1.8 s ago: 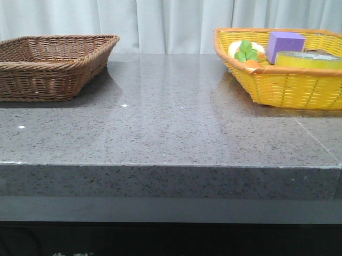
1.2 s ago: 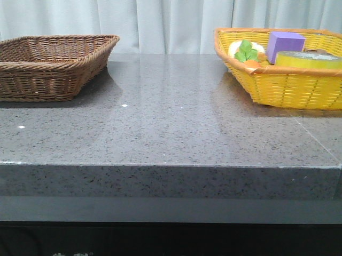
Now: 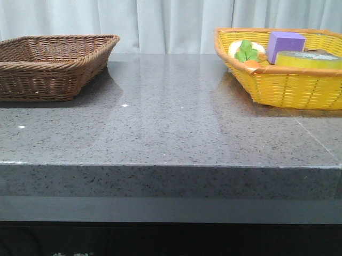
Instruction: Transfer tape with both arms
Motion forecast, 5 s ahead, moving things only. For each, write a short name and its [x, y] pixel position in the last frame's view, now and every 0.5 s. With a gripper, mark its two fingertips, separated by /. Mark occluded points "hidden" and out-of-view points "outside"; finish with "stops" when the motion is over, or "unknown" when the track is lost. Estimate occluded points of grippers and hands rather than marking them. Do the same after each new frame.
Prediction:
yellow tape roll: [309, 71] [309, 71] [309, 71] [309, 71] [309, 71] [309, 71] [302, 51] [285, 1] [178, 9] [148, 81] [150, 87]
robot's right gripper: outside outside outside outside outside [322, 59]/outside [326, 65]/[338, 66] outside [200, 1]/[213, 3] [169, 69]/[180, 67] [160, 43]/[186, 40]

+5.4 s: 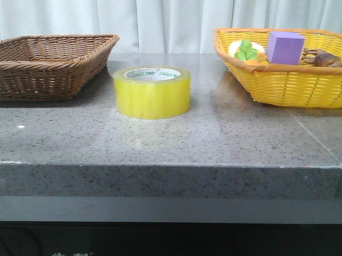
yellow tape roll: [152, 92] [152, 92] [152, 92] [152, 92] [151, 91] [145, 71] [126, 10] [51, 4] [27, 48] [41, 63] [41, 63]
robot's left gripper: outside outside [116, 17]/[143, 26] [150, 66]/[173, 79] [155, 95]/[168, 104] [162, 76]/[169, 80] [143, 5]/[151, 8] [59, 1]/[67, 3] [44, 49]/[52, 51] [45, 52]/[63, 55] [36, 10]/[58, 11]

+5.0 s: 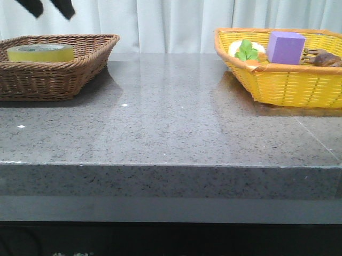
robot's left gripper: [36, 11]/[58, 12] outside outside outside stops

